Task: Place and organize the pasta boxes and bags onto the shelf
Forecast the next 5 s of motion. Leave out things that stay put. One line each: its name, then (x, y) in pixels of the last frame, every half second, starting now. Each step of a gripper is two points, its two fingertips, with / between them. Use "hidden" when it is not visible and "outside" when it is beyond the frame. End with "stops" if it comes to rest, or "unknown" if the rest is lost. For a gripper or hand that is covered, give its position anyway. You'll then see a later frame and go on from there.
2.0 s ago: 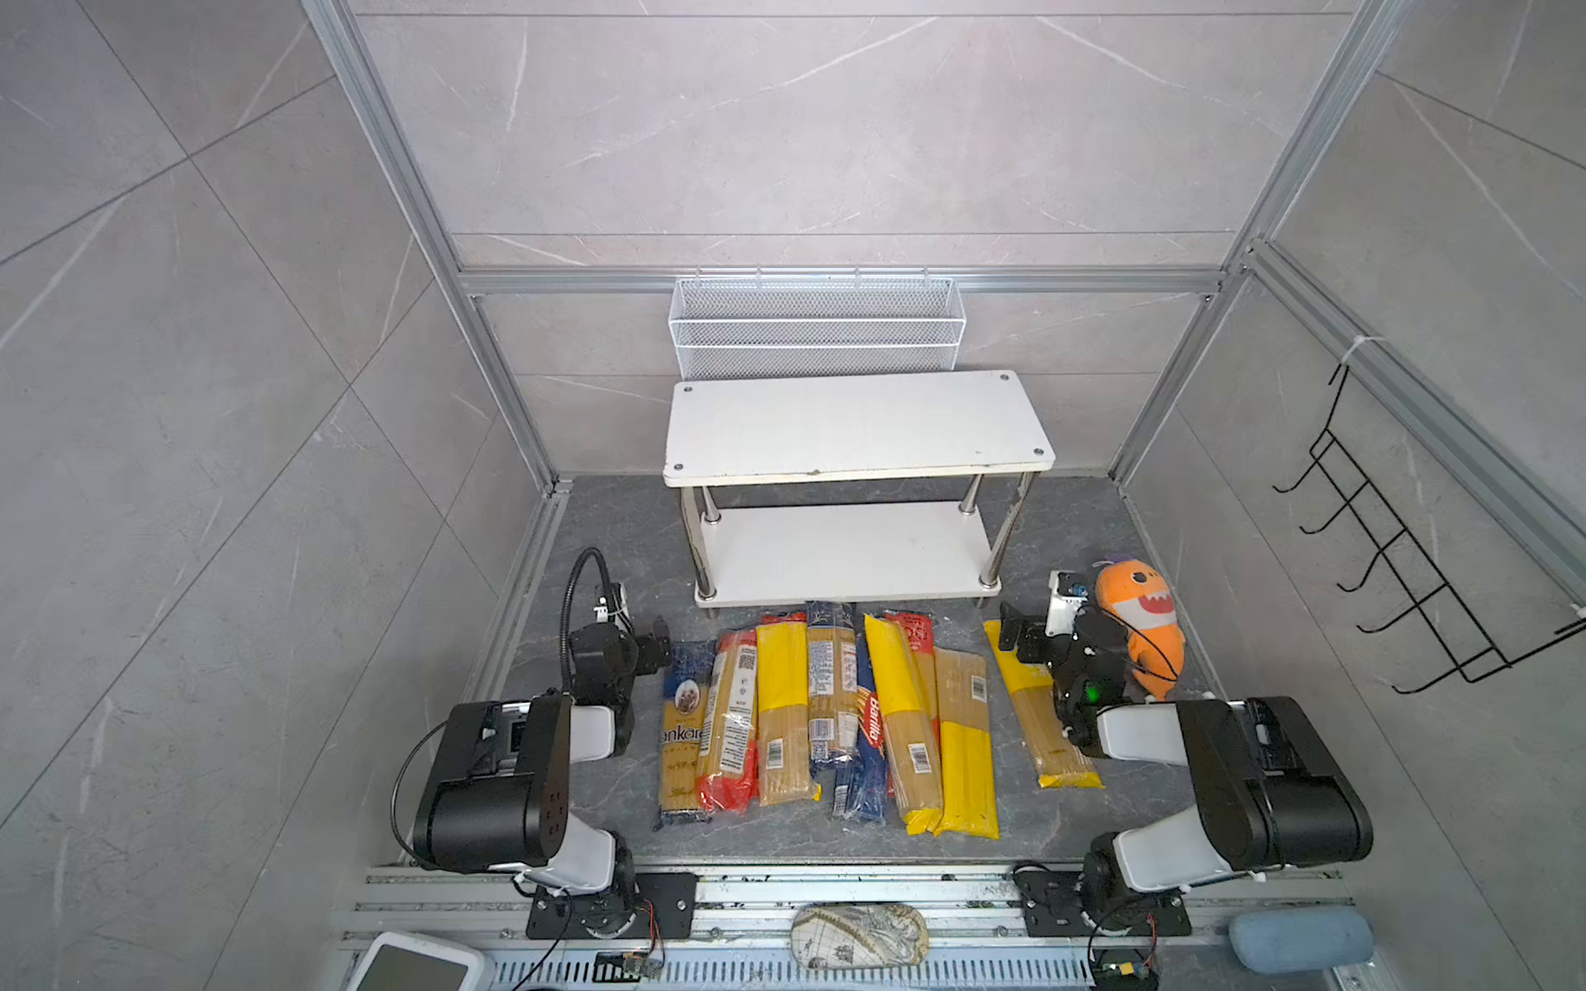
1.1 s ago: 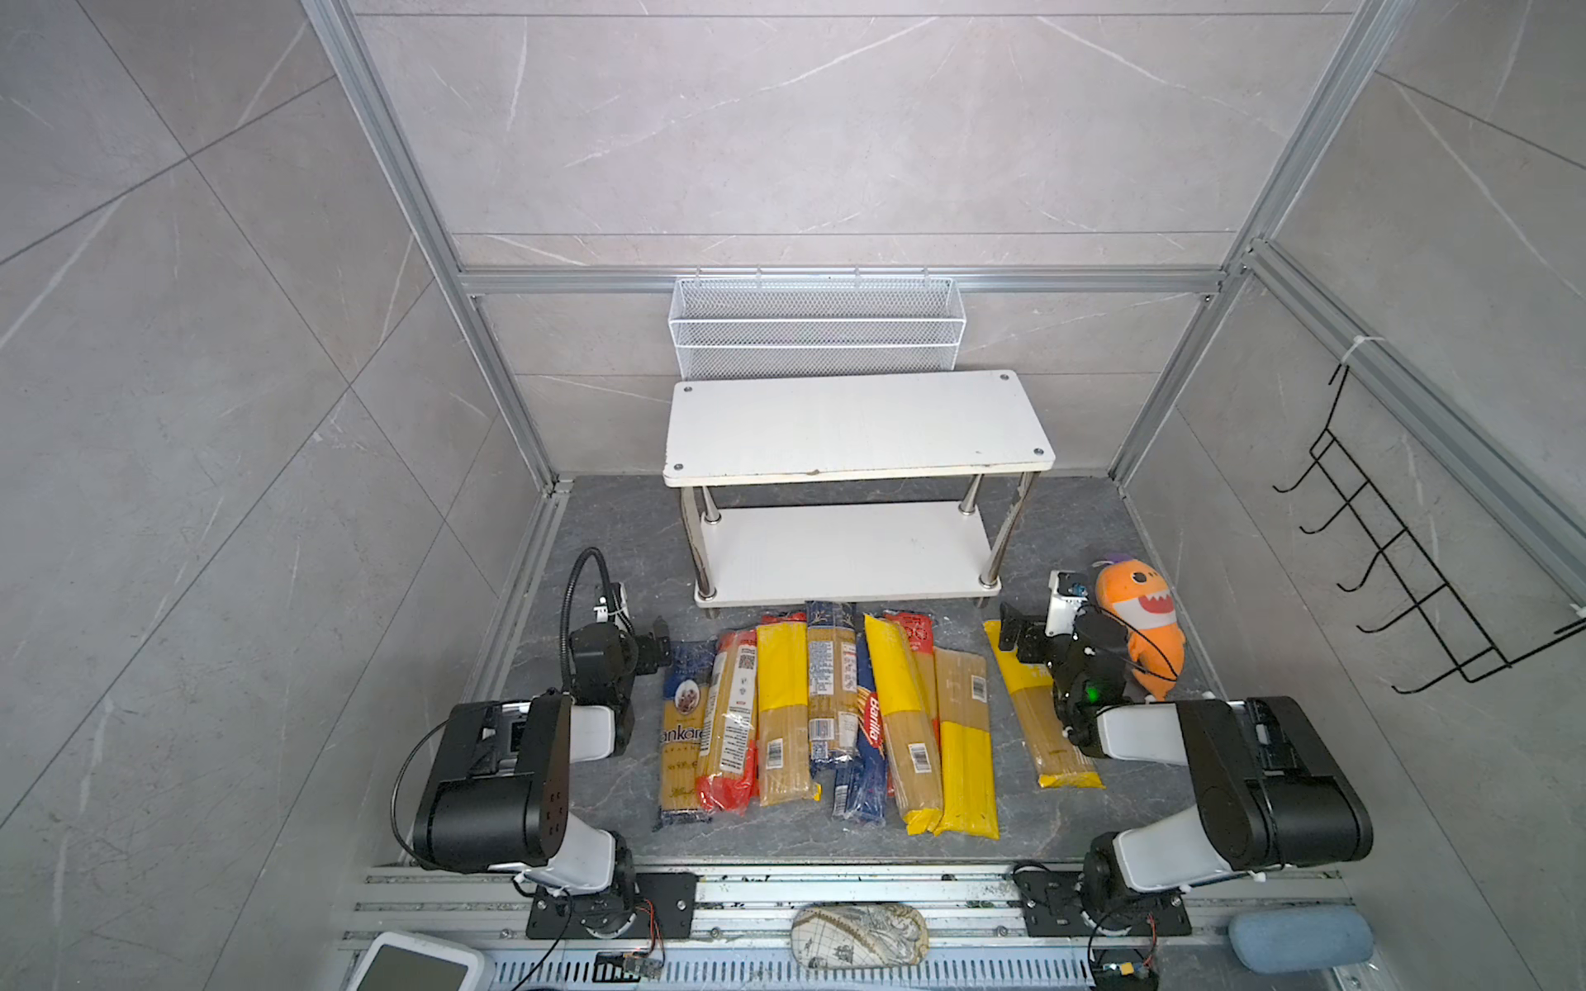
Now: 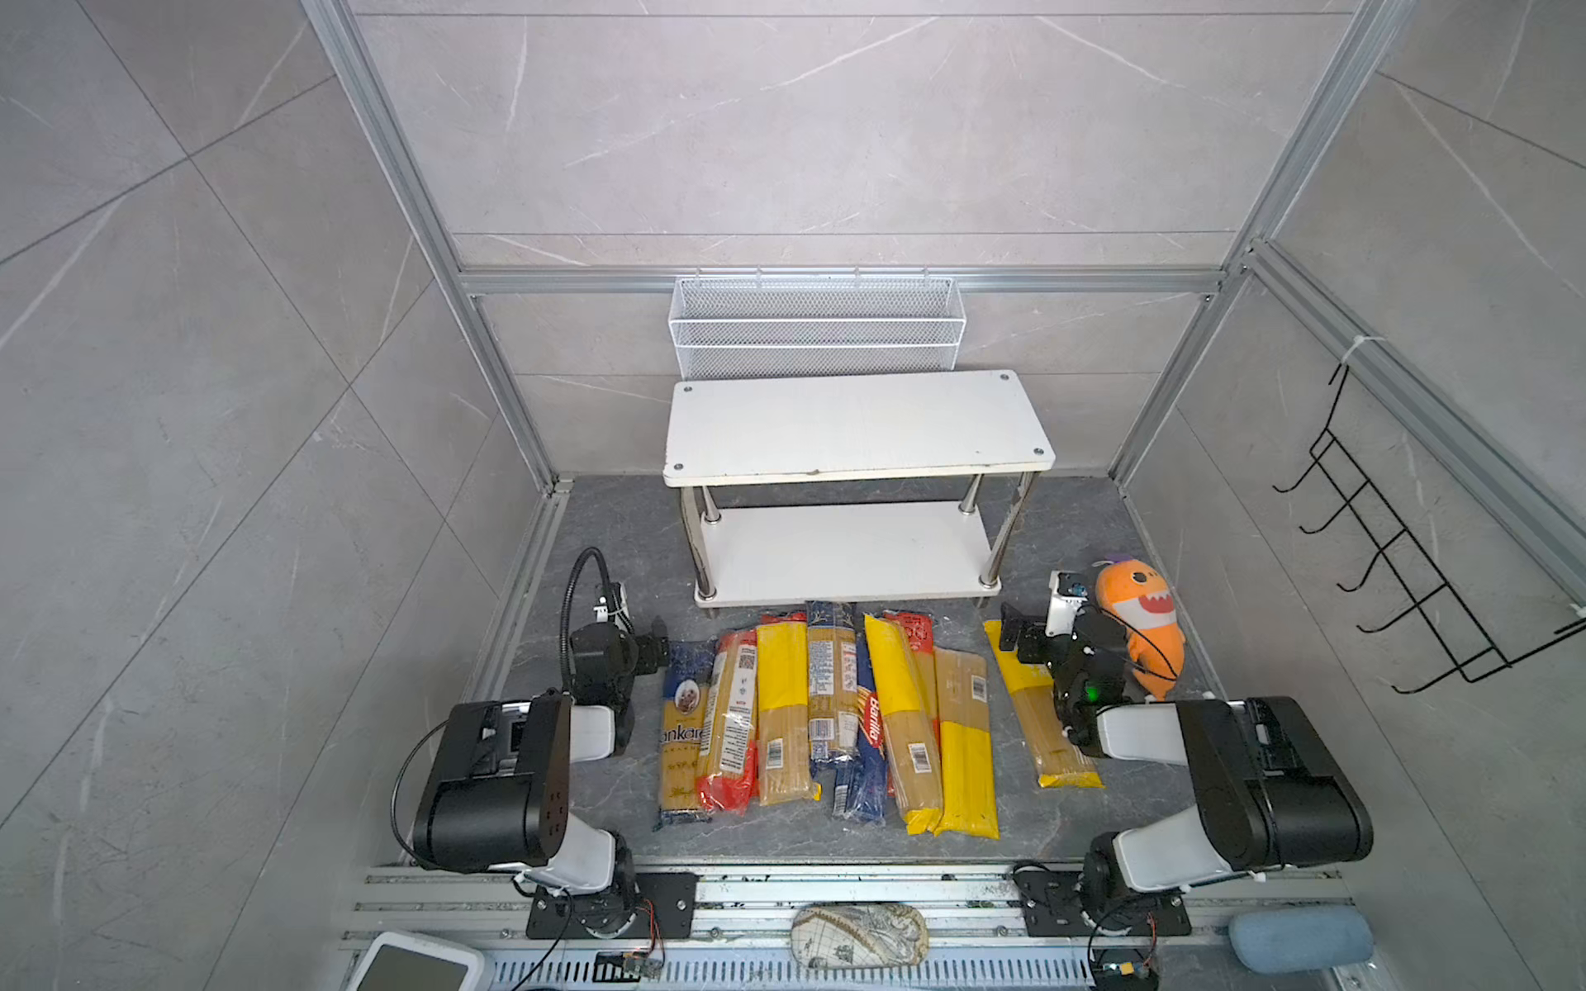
spaghetti bag with yellow ends: (1043, 704) (1043, 704) (1043, 704) (1043, 704) (1043, 704) (1032, 705) (1029, 705) (1032, 703) (1044, 693) (1053, 680) (1086, 581)
robot's left gripper: (601, 627)/(658, 621) (596, 588)/(653, 583) (679, 592)/(743, 598) (761, 626)/(829, 646) (762, 624)/(831, 642) (758, 621)/(828, 639) (759, 620)/(829, 638) (759, 621)/(829, 638) (757, 616)/(828, 633) (771, 587)/(844, 606) (758, 571)/(835, 589)
robot's right gripper: (1003, 606)/(1061, 607) (1001, 561)/(1065, 569) (1016, 638)/(1083, 660) (1015, 701)/(1082, 730) (1012, 720)/(1079, 744) (976, 712)/(1039, 737) (998, 723)/(1065, 748) (992, 729)/(1052, 752) (1009, 728)/(1027, 737) (1029, 721)/(1051, 732) (1059, 641)/(1082, 650)

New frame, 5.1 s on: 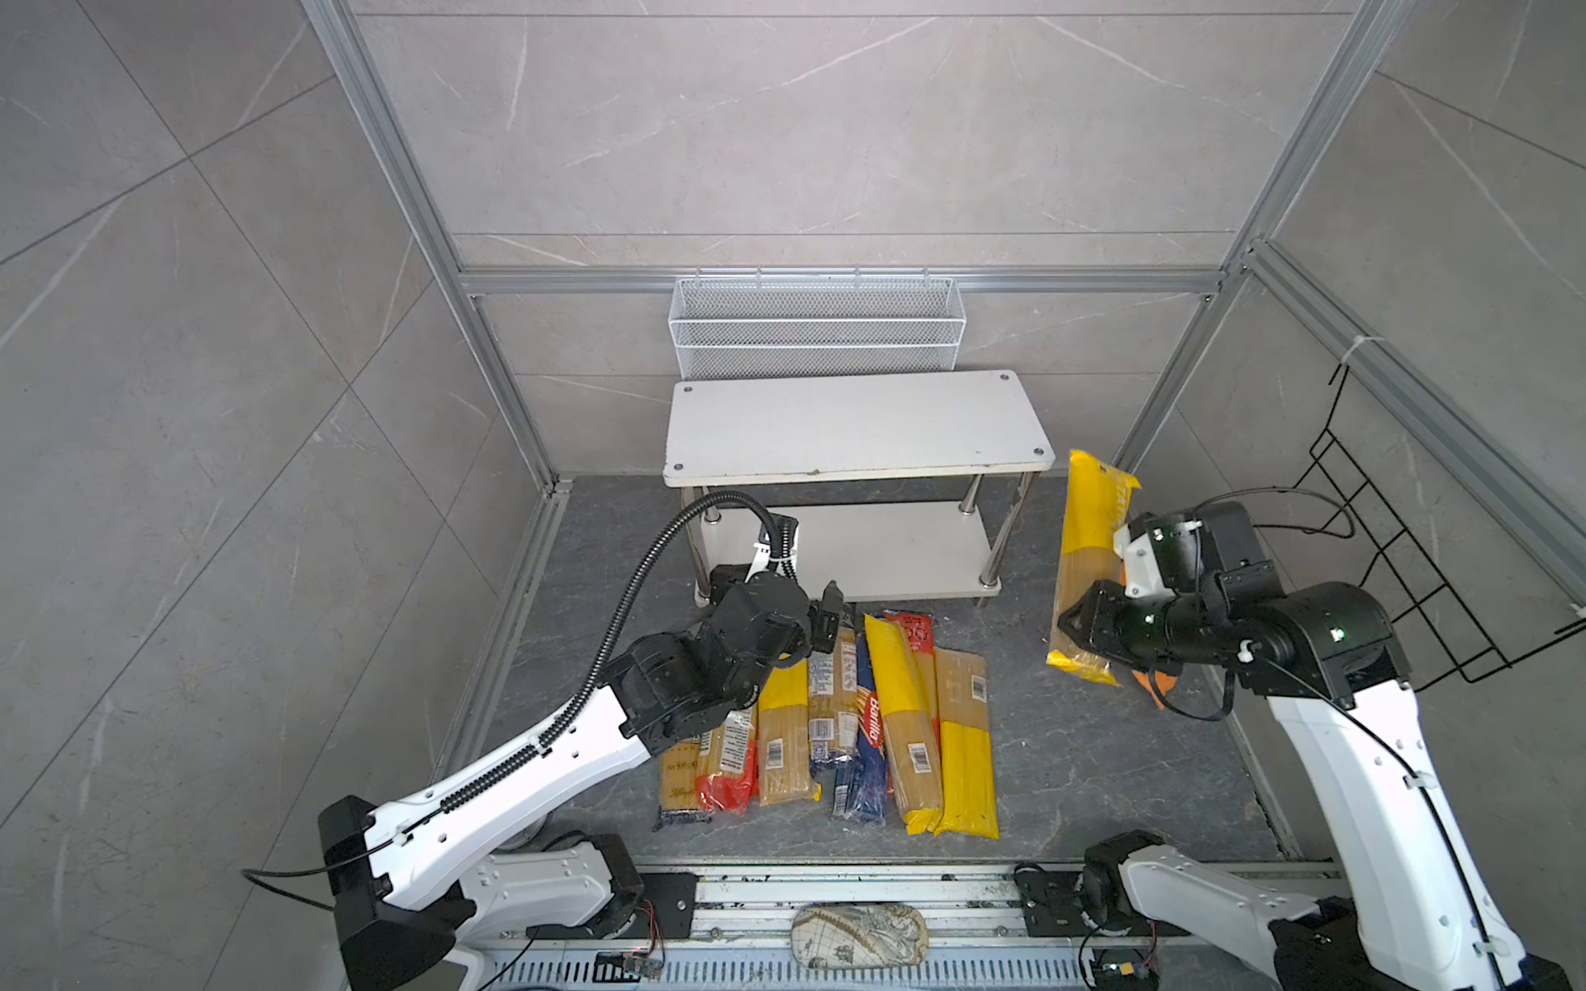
spaghetti bag with yellow ends: (1090, 567) (1056, 451) (1025, 370) (1015, 388) (1019, 412) stops
robot's left gripper: (755, 569)/(831, 586) (737, 540)/(817, 554) (728, 523)/(808, 537) (723, 517)/(801, 529) (721, 514)/(798, 524) (719, 511)/(796, 521) (720, 512)/(797, 521) (771, 549)/(845, 564) (795, 603)/(868, 619) (798, 645)/(869, 661) (782, 645)/(854, 659)
robot's right gripper: (1062, 623)/(1085, 632) (1035, 513)/(1058, 516) (1006, 422)/(1029, 421) (1005, 437)/(1031, 435) (1009, 433)/(1047, 432) (985, 429)/(1054, 430) (1020, 433)/(1099, 438) (1042, 545)/(1123, 553) (996, 681)/(1065, 696) (963, 735)/(1027, 751) (936, 761)/(999, 771)

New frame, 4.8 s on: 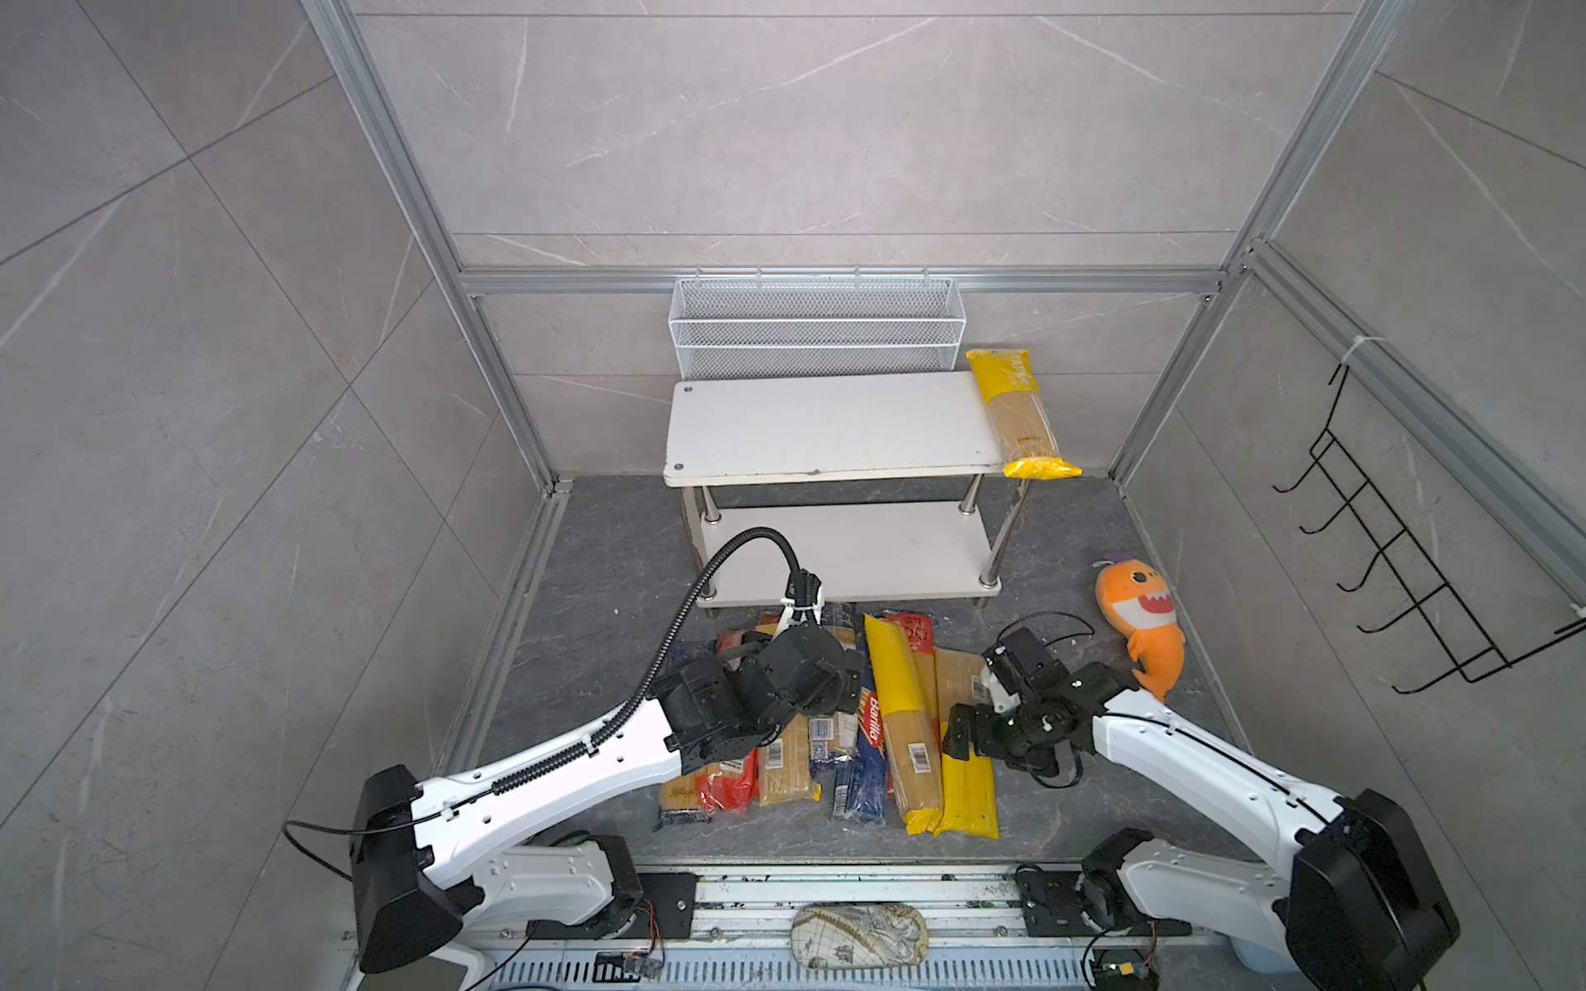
half-yellow half-clear spaghetti bag: (967, 741) (965, 741) (975, 740) (989, 718) (993, 616) (978, 502) (973, 445) (969, 389) (957, 424) stops
robot's left gripper: (784, 645)/(856, 658) (779, 645)/(851, 658) (774, 643)/(846, 657) (766, 631)/(840, 645) (762, 622)/(837, 635) (749, 579)/(825, 588) (723, 551)/(800, 557) (723, 535)/(796, 539) (726, 522)/(797, 525) (738, 513)/(808, 515) (765, 573)/(834, 577)
robot's right gripper: (945, 748)/(1007, 761) (935, 767)/(997, 777) (951, 767)/(971, 770) (971, 752)/(993, 755) (988, 659)/(1010, 660) (957, 524)/(982, 521) (970, 431)/(995, 429) (953, 427)/(979, 424) (948, 400)/(1002, 398) (967, 397)/(1026, 396) (969, 522)/(1029, 517)

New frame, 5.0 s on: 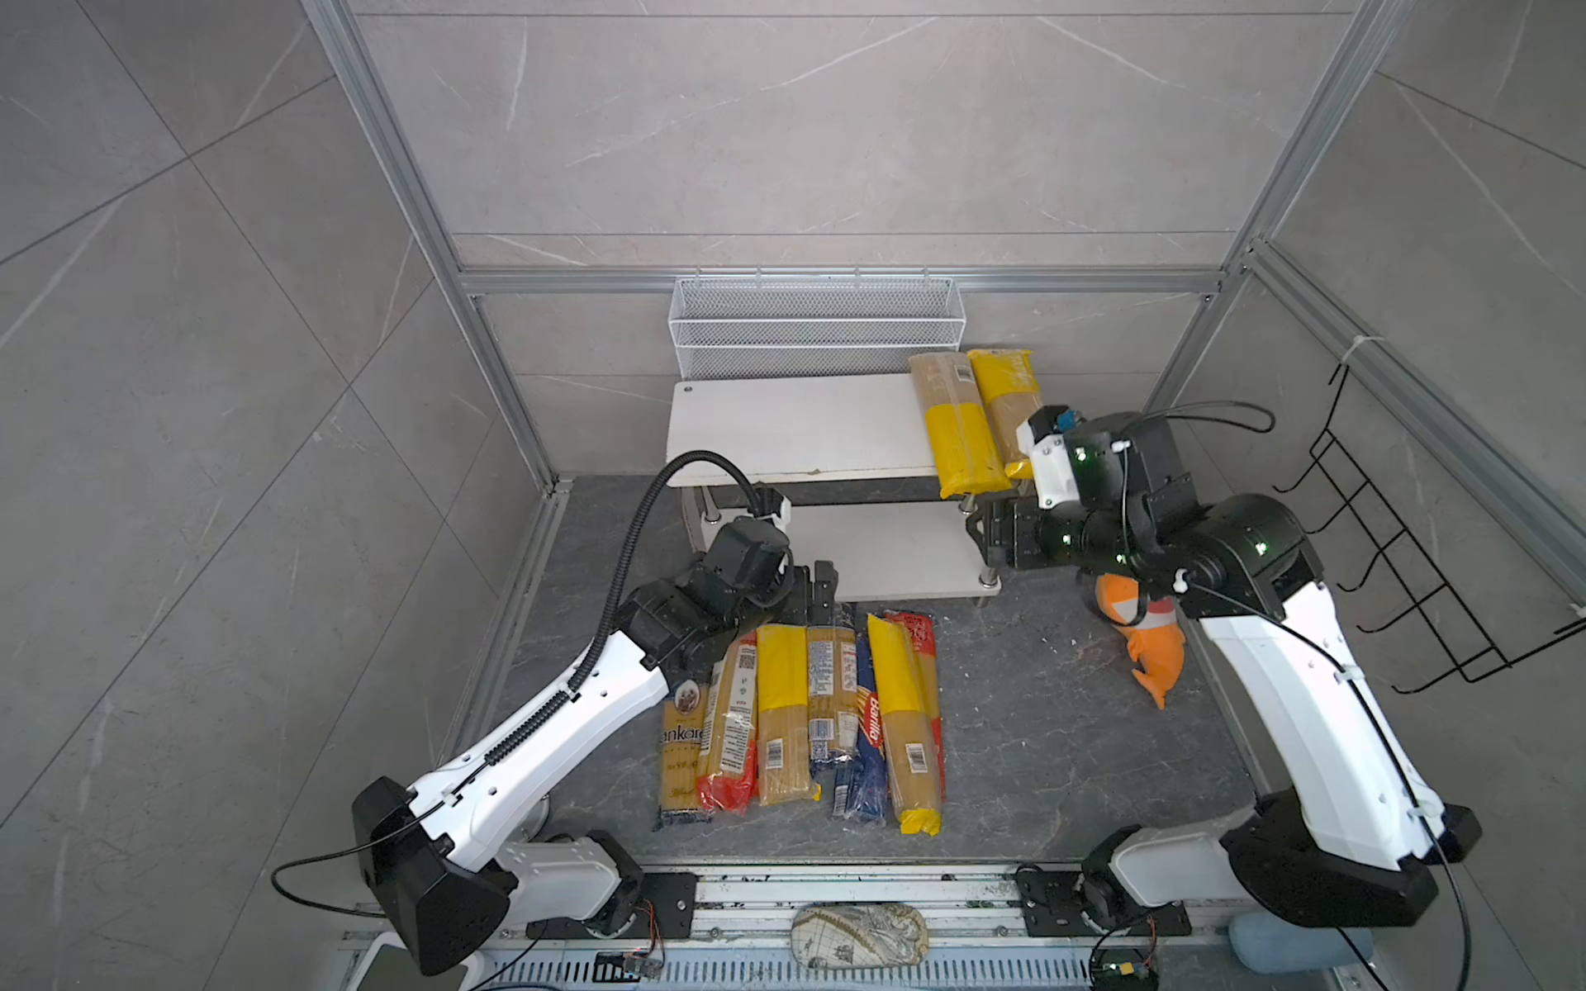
long yellow spaghetti bag: (904, 721) (904, 721) (904, 721) (908, 722) (912, 723) (928, 704) (949, 609) (933, 519) (916, 428) (901, 396) (881, 431)
robot's left gripper: (765, 573)/(834, 577) (765, 659)/(836, 668) (729, 713)/(801, 715) (722, 701)/(795, 702) (726, 686)/(800, 689) (715, 657)/(791, 655) (720, 601)/(800, 601) (717, 550)/(794, 546) (718, 525)/(792, 520) (726, 516)/(797, 511) (729, 505)/(799, 498)
robot's right gripper: (969, 522)/(1029, 517) (941, 692)/(997, 690) (897, 745)/(947, 743) (885, 748)/(930, 747) (903, 748)/(917, 748) (917, 737)/(931, 737) (934, 646)/(946, 645) (877, 482)/(890, 481) (888, 441)/(902, 442) (882, 418)/(911, 419) (887, 388)/(930, 390)

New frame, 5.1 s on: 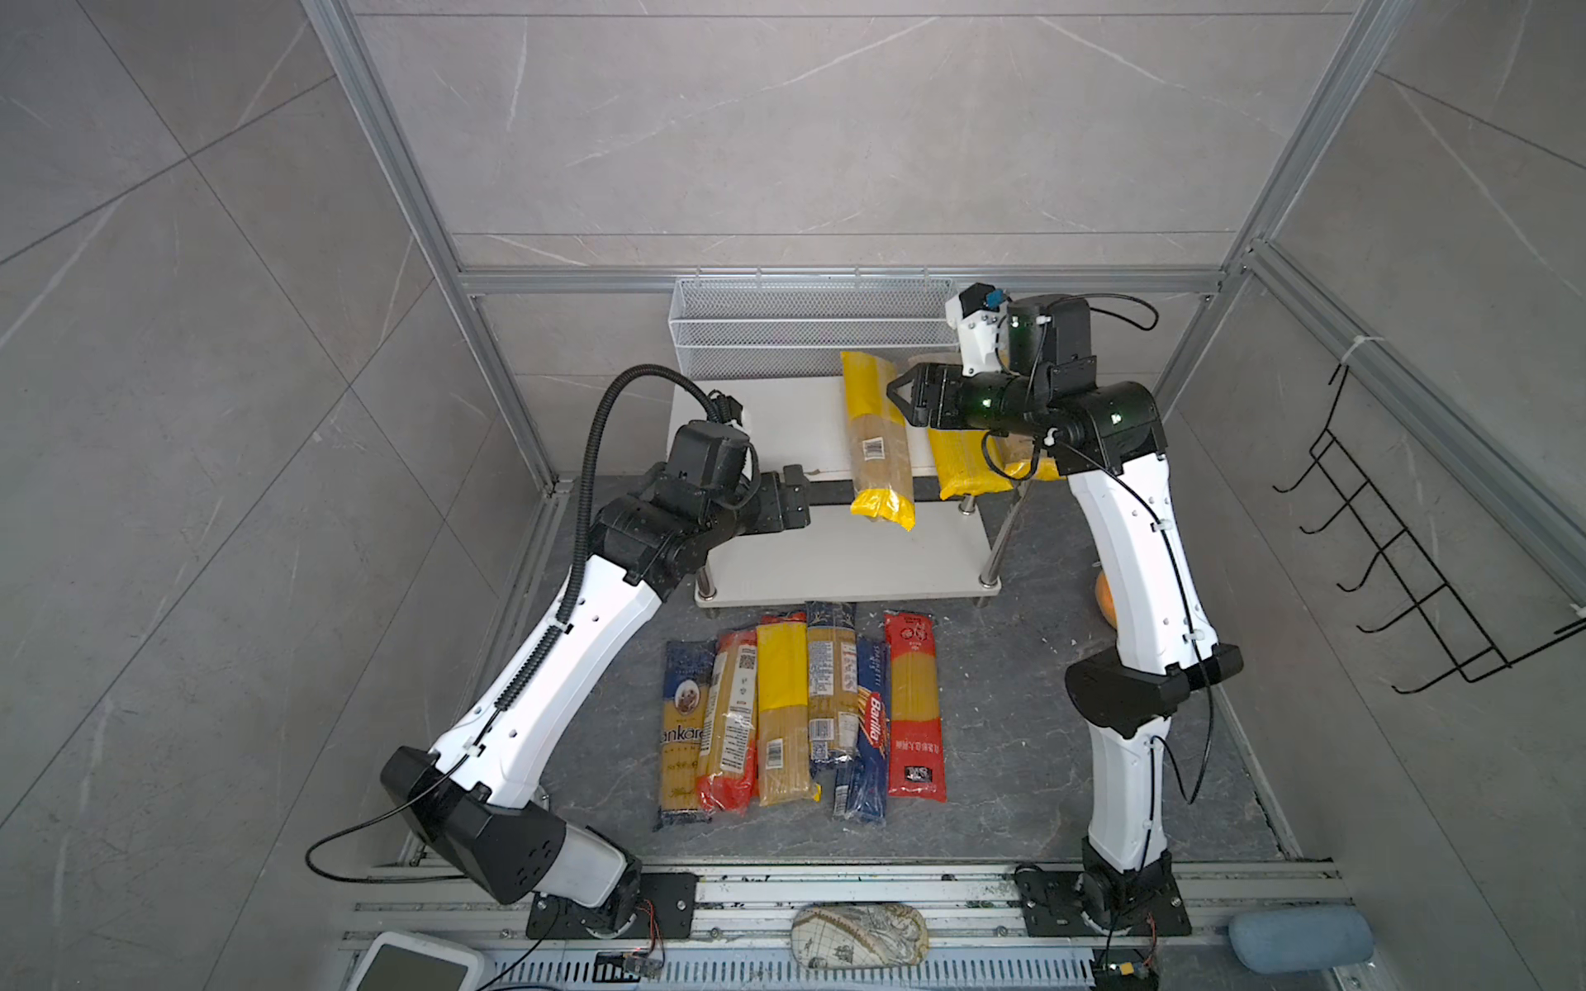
robot's left gripper: (739, 496)/(808, 488) (764, 491)/(831, 484) (751, 485)/(819, 480) (737, 499)/(806, 494) (719, 511)/(790, 506) (715, 574)/(783, 561) (780, 687)/(847, 683) (800, 714)/(863, 709) (811, 706)/(867, 701) (826, 706)/(860, 704) (821, 721)/(843, 720)
robot's right gripper: (889, 390)/(932, 392) (842, 441)/(892, 432) (854, 448)/(906, 435) (874, 441)/(926, 426) (868, 425)/(926, 405) (916, 479)/(996, 455) (996, 600)/(1075, 586) (1012, 658)/(1088, 649) (1019, 676)/(1094, 666) (1021, 684)/(1096, 677) (1012, 686)/(1086, 678)

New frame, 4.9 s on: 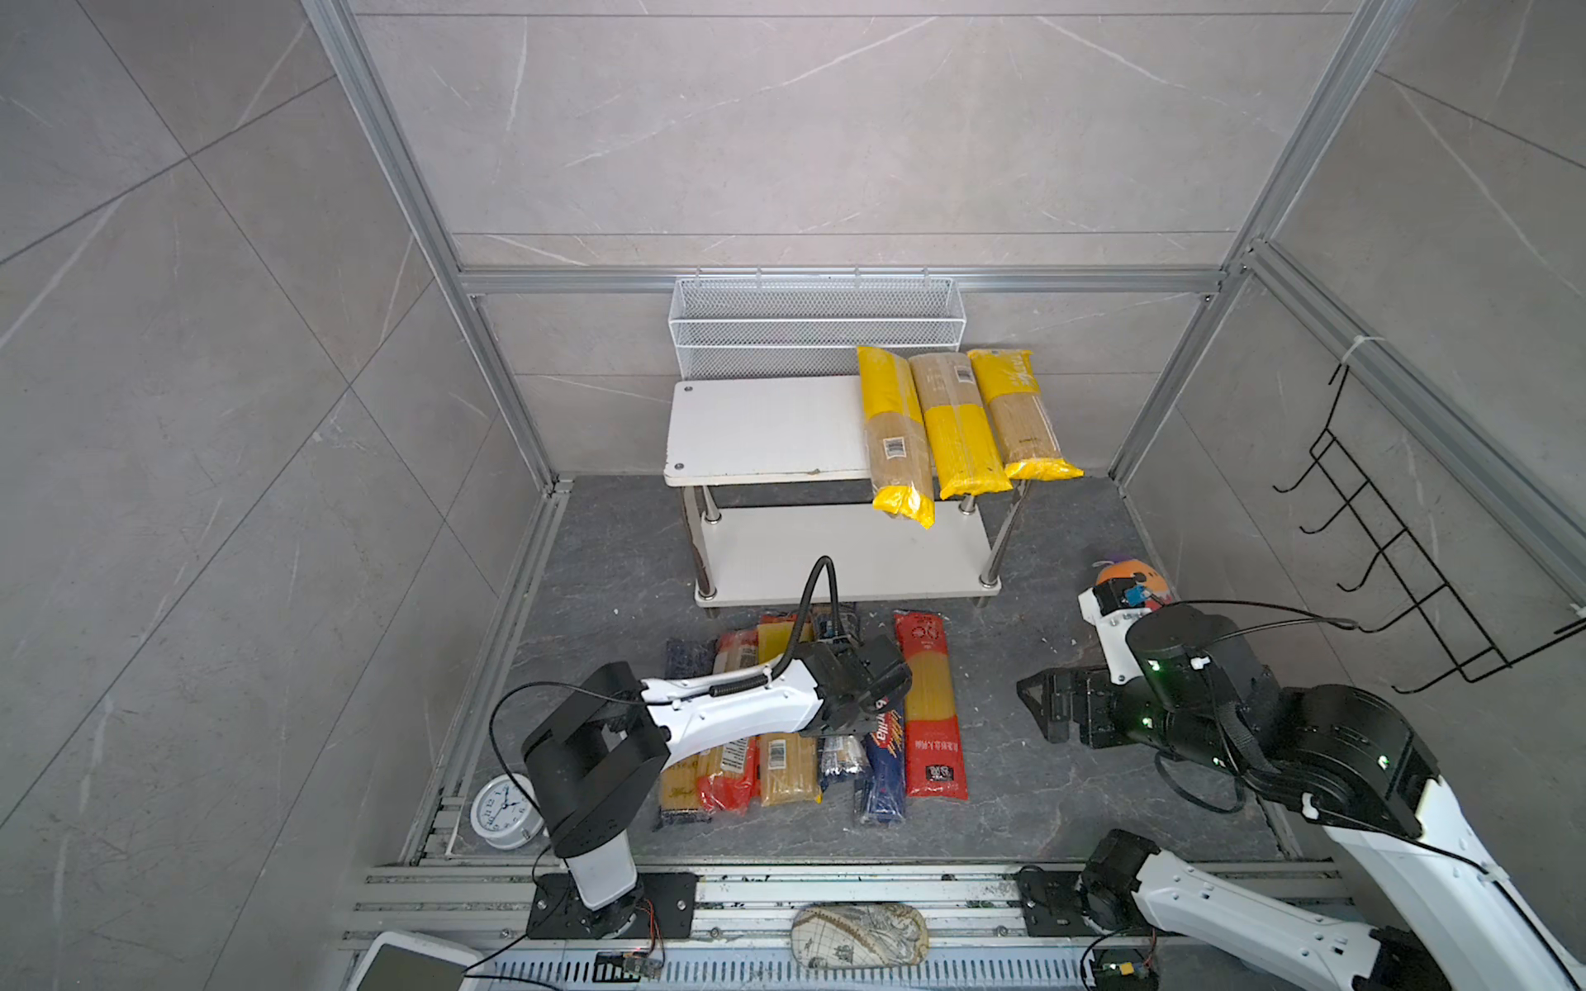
clear spaghetti bag with dark blue ends: (840, 694) (788, 699) (719, 617) (803, 475) (830, 424) (823, 416) (835, 424) stops
robot's left gripper: (830, 715)/(851, 713) (782, 714)/(805, 710) (711, 639)/(738, 634) (776, 496)/(803, 492) (819, 446)/(842, 441) (820, 430)/(840, 423) (816, 406)/(860, 387) (758, 489)/(817, 472) (740, 679)/(803, 671) (759, 724)/(817, 712) (761, 755)/(819, 741)
robot's right gripper: (1018, 687)/(1092, 680) (976, 671)/(1045, 664) (949, 655)/(1017, 649) (951, 635)/(1019, 629) (976, 620)/(1049, 617) (1015, 626)/(1094, 624) (1027, 628)/(1107, 629) (996, 638)/(1073, 633) (971, 648)/(1043, 640) (959, 688)/(1027, 680) (940, 712)/(1002, 706)

